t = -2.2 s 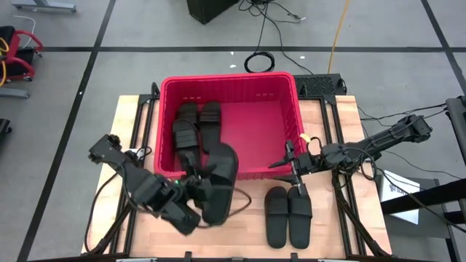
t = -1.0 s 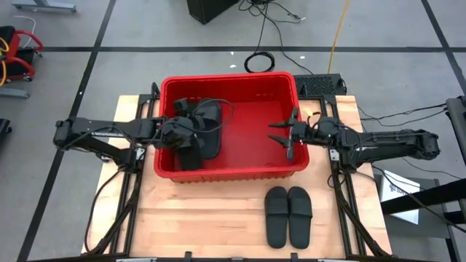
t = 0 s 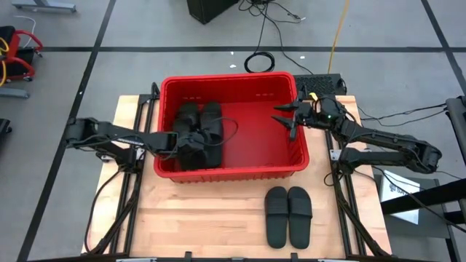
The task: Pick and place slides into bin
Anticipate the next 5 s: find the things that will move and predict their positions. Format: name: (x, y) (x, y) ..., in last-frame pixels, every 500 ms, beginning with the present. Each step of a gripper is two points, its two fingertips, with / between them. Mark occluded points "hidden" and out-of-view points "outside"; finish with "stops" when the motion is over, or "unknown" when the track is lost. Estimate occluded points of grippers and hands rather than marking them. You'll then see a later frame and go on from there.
robot's left gripper: (209, 128)/(210, 129) (210, 131)/(211, 132) (210, 133)/(211, 136) (208, 133)/(211, 141) (207, 132)/(210, 142) (202, 121)/(207, 130) (203, 118)/(208, 128) (204, 133)/(209, 144) (204, 155)/(209, 166) (199, 170)/(203, 182) (204, 187)/(207, 200)
robot's right gripper: (272, 115)/(273, 107) (271, 116)/(273, 108) (271, 116)/(273, 109) (271, 116)/(273, 109) (271, 116)/(272, 109) (271, 116)/(272, 109) (272, 126)/(271, 118) (279, 143)/(276, 134) (289, 169)/(284, 160) (294, 193)/(289, 183) (287, 229)/(284, 217)

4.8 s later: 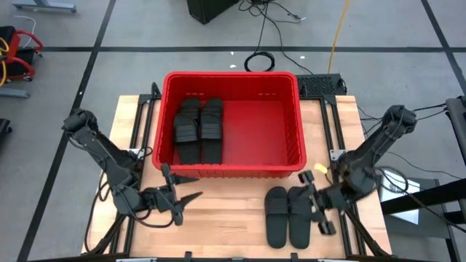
black slide sandal: (276, 217) (276, 217) (276, 217) (276, 217) (276, 217) (276, 216) (277, 216) (277, 216) (277, 216) (272, 226) (262, 239)
robot's left gripper: (199, 179)/(202, 191) (203, 199)/(206, 212) (185, 209)/(189, 223) (178, 209)/(183, 223) (180, 207)/(185, 220) stops
robot's right gripper: (294, 218)/(289, 207) (277, 236)/(277, 225) (266, 244)/(266, 234) (265, 252)/(264, 242) (273, 232)/(272, 223) (275, 218)/(274, 210) (280, 207)/(280, 200) (277, 202)/(278, 199) (275, 202)/(276, 201) (272, 205)/(272, 204) (250, 229)/(250, 228)

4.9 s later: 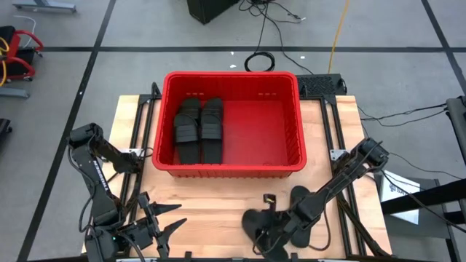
black slide sandal: (265, 237) (251, 247) (243, 211) (252, 159) (258, 129) (255, 114) (246, 109) (243, 112) (240, 113) (237, 115) (236, 115)
robot's left gripper: (181, 206)/(186, 220) (181, 206)/(186, 220) (181, 206)/(186, 219) (182, 200)/(188, 213) (183, 153)/(190, 165) (180, 115)/(188, 124) (187, 104)/(194, 113) (190, 96)/(196, 105) (192, 94)/(198, 103) (197, 95)/(202, 104) (199, 98)/(204, 107)
robot's right gripper: (255, 223)/(255, 222) (236, 236)/(236, 235) (237, 194)/(237, 193) (256, 139)/(256, 139) (263, 111)/(263, 110) (259, 90)/(259, 90) (247, 94)/(247, 94) (243, 99)/(243, 98) (241, 98)/(241, 98) (238, 102)/(238, 101) (235, 102)/(235, 101)

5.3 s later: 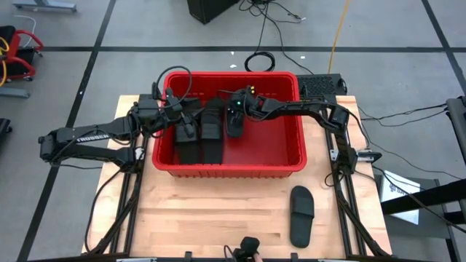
robot's left gripper: (199, 98)/(204, 107) (199, 98)/(204, 107) (200, 100)/(205, 110) (200, 101)/(205, 110) (202, 105)/(206, 114) (202, 106)/(206, 116) stops
robot's right gripper: (235, 102)/(236, 101) (232, 106)/(235, 101) (235, 104)/(238, 98) (232, 108)/(235, 102) (234, 112)/(237, 105) (232, 116)/(234, 110) (233, 109)/(236, 104) (231, 117)/(233, 111) (231, 118)/(233, 112) (231, 112)/(234, 105) (230, 114)/(232, 106)

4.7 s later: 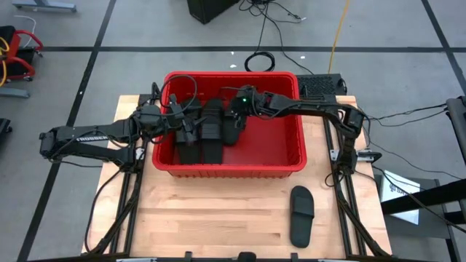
robot's left gripper: (202, 107)/(206, 117) (204, 114)/(207, 124) (197, 130)/(199, 142) (190, 154)/(190, 167) (180, 176)/(178, 190) (181, 183)/(180, 198) stops
robot's right gripper: (231, 113)/(233, 106) (228, 116)/(230, 108) (223, 132)/(225, 123) (222, 168)/(221, 159) (231, 217)/(228, 206) (259, 254)/(254, 241) outside/(270, 251) (275, 257)/(271, 246) (289, 235)/(288, 225) (304, 222)/(305, 213) (308, 209)/(310, 201)

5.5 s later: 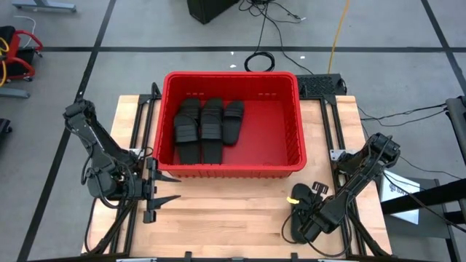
black slide sandal: (302, 214) (302, 213) (285, 227) (260, 244) (246, 209) (239, 165) (239, 126) (240, 92) (244, 83) (247, 87) (246, 92)
robot's left gripper: (180, 182)/(180, 196) (180, 182)/(180, 196) (180, 182)/(180, 196) (180, 182)/(180, 196) (180, 182)/(180, 196) (180, 182)/(180, 196) (180, 177)/(180, 191) (178, 158)/(183, 170) (166, 121)/(173, 131) (155, 97)/(164, 106) (152, 89)/(163, 97)
robot's right gripper: (305, 204)/(307, 199) (305, 202)/(306, 202) (288, 215)/(288, 215) (246, 234)/(246, 234) (232, 203)/(232, 203) (252, 148)/(252, 148) (248, 118)/(248, 118) (247, 76)/(247, 76) (250, 63)/(250, 63) (253, 73)/(253, 73) (250, 86)/(250, 86)

